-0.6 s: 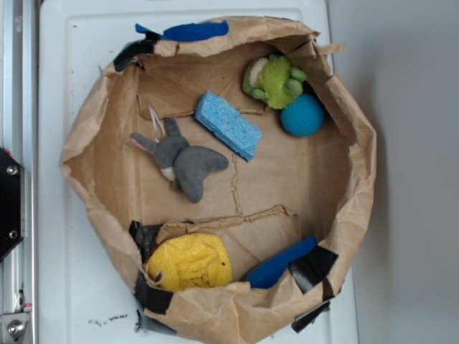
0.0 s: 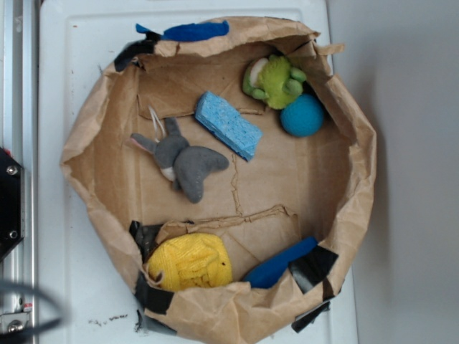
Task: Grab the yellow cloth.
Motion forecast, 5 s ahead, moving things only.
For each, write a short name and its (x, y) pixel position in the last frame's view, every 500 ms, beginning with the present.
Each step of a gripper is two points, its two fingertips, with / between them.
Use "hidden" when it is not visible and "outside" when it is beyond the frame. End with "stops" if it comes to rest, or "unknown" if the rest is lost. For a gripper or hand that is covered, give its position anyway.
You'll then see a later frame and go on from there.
yellow cloth: (190, 263) (190, 263) (190, 263) (190, 263) (190, 263) (190, 263) (187, 265) (184, 266) (189, 265) (200, 257) (221, 221)
robot's right gripper: outside/(1, 276) (141, 151)/(197, 251) (104, 181)/(181, 256) (124, 176)/(195, 243) (161, 191)/(218, 249) (181, 192)/(230, 242) (160, 227)/(207, 277) (155, 247)/(204, 302) (160, 263)/(203, 315) (163, 281)/(195, 322) (203, 222)/(224, 242)

